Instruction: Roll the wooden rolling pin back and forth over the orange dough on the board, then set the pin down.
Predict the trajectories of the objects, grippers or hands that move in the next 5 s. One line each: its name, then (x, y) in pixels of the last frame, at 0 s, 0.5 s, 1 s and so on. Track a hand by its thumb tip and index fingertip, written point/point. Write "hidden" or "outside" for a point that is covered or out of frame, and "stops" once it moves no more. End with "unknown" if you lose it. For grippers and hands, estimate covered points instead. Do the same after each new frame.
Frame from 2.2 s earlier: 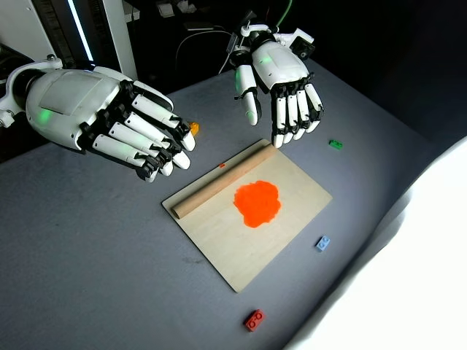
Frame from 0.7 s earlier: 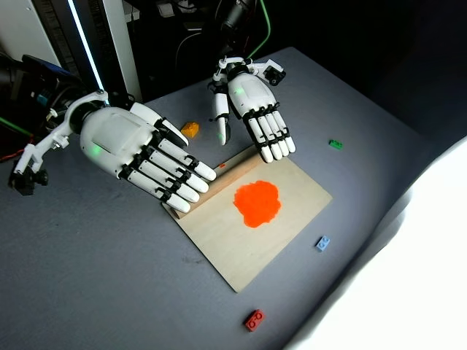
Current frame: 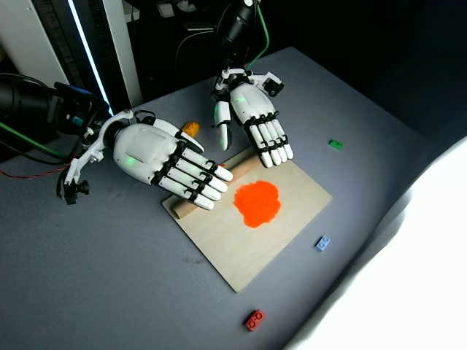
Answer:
wooden rolling pin: (225, 180) (225, 180) (225, 180) (226, 180) (227, 181) (229, 183) (233, 186) (236, 190) (239, 191) (240, 193) (243, 195)
left robot hand: (203, 152)/(231, 178) (211, 161)/(237, 190) (216, 167)/(240, 197) (219, 170)/(244, 198) (223, 170)/(248, 199) (226, 173)/(250, 203) (229, 178)/(252, 209) (231, 183)/(255, 216) (234, 185)/(257, 218) (235, 186)/(258, 220) (237, 189)/(260, 223)
right robot hand: (224, 149)/(269, 166) (223, 154)/(267, 171) (221, 158)/(265, 176) (224, 163)/(268, 180) (226, 165)/(272, 182) (227, 168)/(273, 185) (229, 171)/(276, 188) (231, 174)/(279, 191) (235, 178)/(283, 195) (238, 180)/(285, 198) (241, 183)/(288, 200)

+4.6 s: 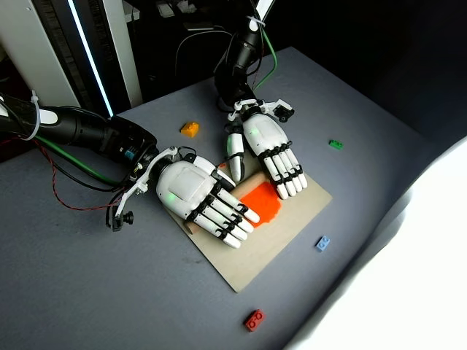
wooden rolling pin: (241, 193) (244, 196) (247, 199) (250, 201) (252, 203) (254, 206) (257, 209) (260, 212) (263, 215) (266, 218) (268, 220)
left robot hand: (235, 187)/(258, 220) (237, 190)/(260, 223) (239, 193)/(263, 228) (241, 196)/(265, 231) (244, 199)/(267, 234) (246, 202)/(269, 238) (248, 205)/(272, 242) (251, 209)/(275, 247) (254, 213)/(278, 251) (255, 216)/(280, 255) (257, 219)/(281, 259)
right robot hand: (238, 181)/(285, 198) (242, 183)/(289, 200) (245, 186)/(293, 203) (247, 189)/(296, 206) (249, 192)/(298, 209) (251, 196)/(301, 213) (254, 199)/(305, 216) (257, 202)/(308, 219) (260, 205)/(311, 223) (261, 208)/(313, 226) (263, 211)/(315, 229)

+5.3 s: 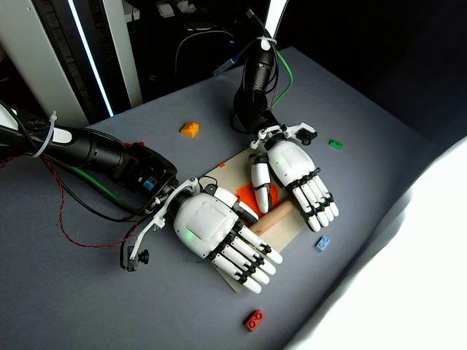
wooden rolling pin: (269, 222) (271, 224) (271, 225) (271, 224) (270, 224) (268, 222) (265, 220) (261, 217) (258, 213) (255, 210) (253, 207)
left robot hand: (258, 220)/(282, 262) (260, 225)/(285, 268) (260, 225)/(284, 268) (260, 224)/(281, 266) (259, 221)/(278, 263) (253, 214)/(273, 255) (251, 209)/(270, 250) (248, 203)/(267, 243) (245, 196)/(264, 235) (242, 190)/(262, 228) (240, 184)/(260, 221)
right robot hand: (264, 212)/(317, 230) (265, 214)/(316, 232) (266, 216)/(320, 235) (266, 216)/(315, 236) (265, 215)/(313, 235) (263, 212)/(310, 232) (260, 207)/(307, 227) (257, 202)/(303, 222) (254, 197)/(300, 217) (252, 194)/(297, 213) (250, 190)/(294, 209)

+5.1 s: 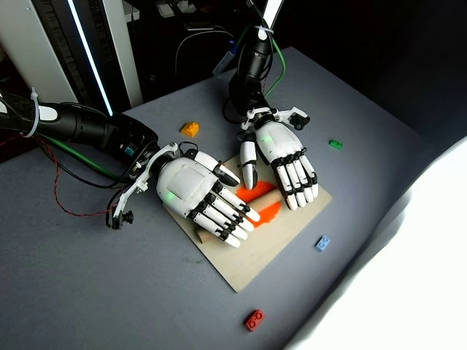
wooden rolling pin: (252, 206) (250, 204) (248, 201) (246, 199) (244, 197) (242, 194) (241, 192) (239, 189) (237, 186) stops
left robot hand: (239, 183)/(259, 219) (238, 179)/(257, 215) (236, 174)/(256, 210) (235, 170)/(255, 205) (234, 168)/(254, 203) (234, 166)/(254, 200) (234, 163)/(253, 197) (233, 161)/(252, 195) (232, 159)/(251, 192) stops
right robot hand: (250, 189)/(293, 209) (248, 185)/(291, 206) (246, 182)/(289, 203) (244, 179)/(287, 200) (243, 175)/(285, 196) (241, 171)/(282, 192) (239, 167)/(280, 188) (236, 164)/(276, 185) (233, 160)/(272, 182) stops

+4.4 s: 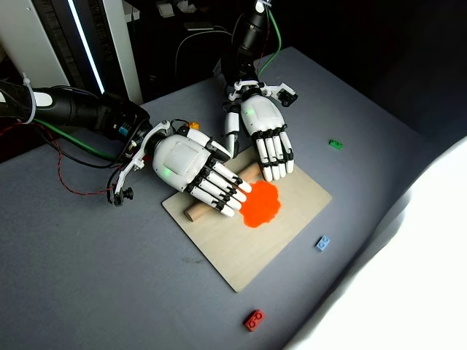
wooden rolling pin: (236, 183) (236, 183) (236, 182) (236, 183) (237, 184) (237, 184) (237, 182) (231, 175) stops
left robot hand: (231, 157)/(250, 190) (231, 158)/(251, 191) (232, 158)/(251, 191) (234, 159)/(253, 193) (236, 161)/(255, 196) (239, 162)/(258, 198) (241, 163)/(261, 199) (244, 162)/(264, 198) (247, 162)/(267, 198) (248, 170)/(268, 209) (248, 187)/(270, 232)
right robot hand: (231, 157)/(269, 180) (233, 159)/(270, 182) (234, 160)/(271, 183) (235, 160)/(271, 185) (237, 160)/(273, 185) (239, 160)/(277, 186) (243, 159)/(283, 188) (248, 161)/(290, 192) (253, 162)/(295, 195) (256, 162)/(301, 196) (262, 160)/(309, 194)

